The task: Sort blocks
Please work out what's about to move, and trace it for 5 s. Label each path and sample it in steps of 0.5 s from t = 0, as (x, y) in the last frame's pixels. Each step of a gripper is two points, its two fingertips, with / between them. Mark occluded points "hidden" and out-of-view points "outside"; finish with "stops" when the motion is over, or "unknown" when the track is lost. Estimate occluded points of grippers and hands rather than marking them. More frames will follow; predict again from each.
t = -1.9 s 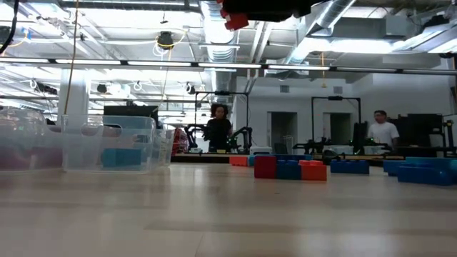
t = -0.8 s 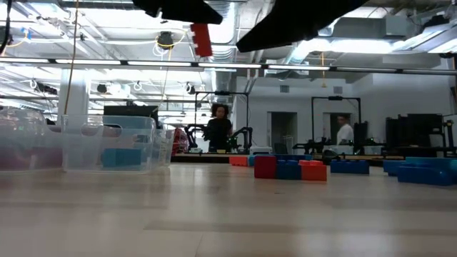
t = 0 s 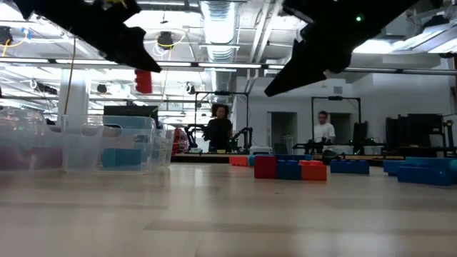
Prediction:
red block: (144, 79) (117, 83) (98, 116) hidden hidden hidden hidden hidden hidden hidden hidden
robot's left gripper: (156, 67)/(160, 68) (127, 79)/(133, 80) (109, 114)/(115, 116) (113, 111)/(121, 115) (162, 108)/(167, 108) (210, 108)/(212, 108) (235, 93)/(236, 92) (244, 88)/(242, 90) (211, 5)/outside outside outside
robot's right gripper: (266, 93)/(270, 90) (250, 77)/(256, 77) (245, 80)/(251, 80) (247, 85)/(252, 84) (246, 93)/(252, 92) (295, 132)/(297, 122) (320, 132)/(317, 125) (319, 132)/(310, 123) (284, 130)/(277, 118) (252, 142)/(255, 134) (273, 152)/(268, 145)

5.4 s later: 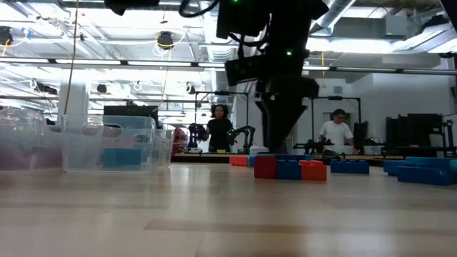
dark red block: (265, 167) (265, 167) (265, 167) (265, 167) (255, 167) (248, 167) (248, 167) (248, 167) (248, 167) (246, 166) (241, 144)
robot's left gripper: (158, 1)/outside (157, 5)/outside (155, 8)/outside (155, 8)/outside (155, 8)/outside (154, 11)/outside (154, 12)/(146, 1) (154, 13)/(146, 2) (153, 14)/(145, 3) (153, 15)/(145, 4) (151, 17)/(143, 7)
robot's right gripper: (273, 152)/(268, 146) (277, 144)/(269, 146) (264, 145)/(260, 147) (263, 158)/(264, 156) (264, 166)/(262, 162) (271, 160)/(251, 150) (274, 157)/(225, 139) (269, 164)/(225, 148) (265, 171)/(230, 157) (257, 167)/(243, 162) (248, 155)/(235, 150)

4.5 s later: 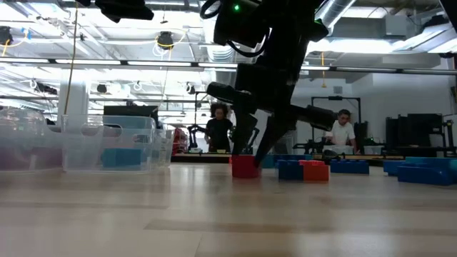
dark red block: (246, 166) (241, 144) (243, 129) (224, 89) (189, 31) (177, 10) (178, 10) (177, 9) (141, 33) (87, 74) (55, 124)
robot's left gripper: (153, 15)/(145, 4) (151, 17)/(143, 7) (154, 57)/(151, 55) (158, 60)/(157, 57) (177, 63)/(178, 63) (191, 47)/(194, 43) (194, 33)/(197, 28) (194, 34)/(197, 30) (171, 45)/(173, 41) (73, 106)/(78, 105) (39, 120)/(42, 121)
robot's right gripper: (257, 167)/(243, 162) (248, 155)/(235, 150) (246, 122)/(239, 120) (227, 104)/(224, 103) (187, 13)/(187, 17) outside/(179, 3) outside/(180, 4) (181, 7)/(182, 12) (239, 41)/(236, 51) (303, 119)/(300, 123) (309, 126)/(306, 129)

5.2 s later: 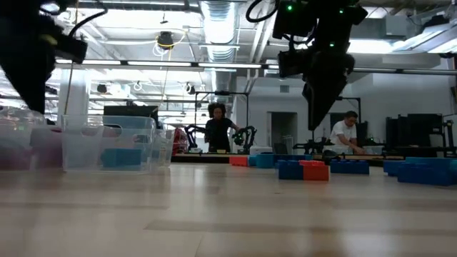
red block: (239, 161) (239, 161) (239, 161) (239, 161) (239, 161) (239, 161) (239, 161) (240, 161) (240, 137) (231, 113) (216, 92)
robot's left gripper: (38, 115)/(40, 115) (127, 75)/(128, 70) (194, 99)/(192, 96) (230, 124)/(225, 126) (224, 112)/(223, 112) (204, 87)/(205, 87) (186, 84)/(186, 84) (179, 84)/(178, 84) (167, 92)/(164, 92) (179, 80)/(178, 79) (186, 92)/(185, 93)
robot's right gripper: (315, 127)/(312, 130) (308, 122)/(304, 124) (307, 113)/(304, 116) (339, 153)/(333, 149) (279, 118)/(284, 117) (245, 141)/(252, 136) (237, 159)/(247, 154) (243, 168)/(251, 164) (248, 154)/(249, 153) (231, 103)/(232, 103) (216, 98)/(217, 97)

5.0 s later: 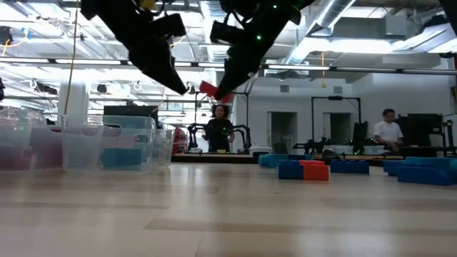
red block: (216, 92) (213, 88) (204, 83) (160, 85) (101, 120) hidden hidden hidden hidden hidden hidden
robot's left gripper: (186, 92)/(185, 93) (201, 83)/(202, 83) (203, 81)/(203, 82) (155, 79)/(156, 83) (96, 117)/(100, 121) (87, 126)/(94, 133) (123, 100)/(130, 105) (139, 94)/(143, 96) stops
robot's right gripper: (216, 98)/(217, 97) (209, 91)/(210, 91) (206, 88)/(206, 87) (253, 114)/(252, 112) (248, 111)/(248, 110) (257, 114)/(256, 112) (280, 133)/(284, 131) (323, 139)/(325, 136) (350, 164)/(348, 160) (351, 170)/(348, 165) (342, 167)/(341, 166)

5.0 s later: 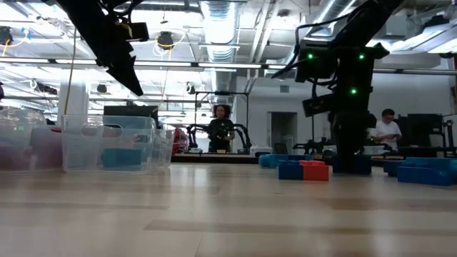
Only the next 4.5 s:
dark blue block: (351, 164) (283, 95) (243, 31) (226, 18) (218, 15) (141, 23) (23, 26) hidden hidden hidden
robot's left gripper: (139, 92)/(142, 94) (173, 70)/(174, 67) (215, 64)/(215, 59) (229, 43)/(230, 34) (231, 29)/(232, 25) (151, 51)/(149, 46) outside outside outside (137, 49)/(135, 43)
robot's right gripper: (342, 167)/(341, 166) (274, 91)/(274, 92) (238, 26)/(238, 28) (221, 11)/(222, 12) (218, 8)/(220, 10) (245, 45)/(247, 51) (251, 75)/(254, 78) (254, 78)/(258, 81) (271, 88)/(272, 92) (305, 131)/(302, 129)

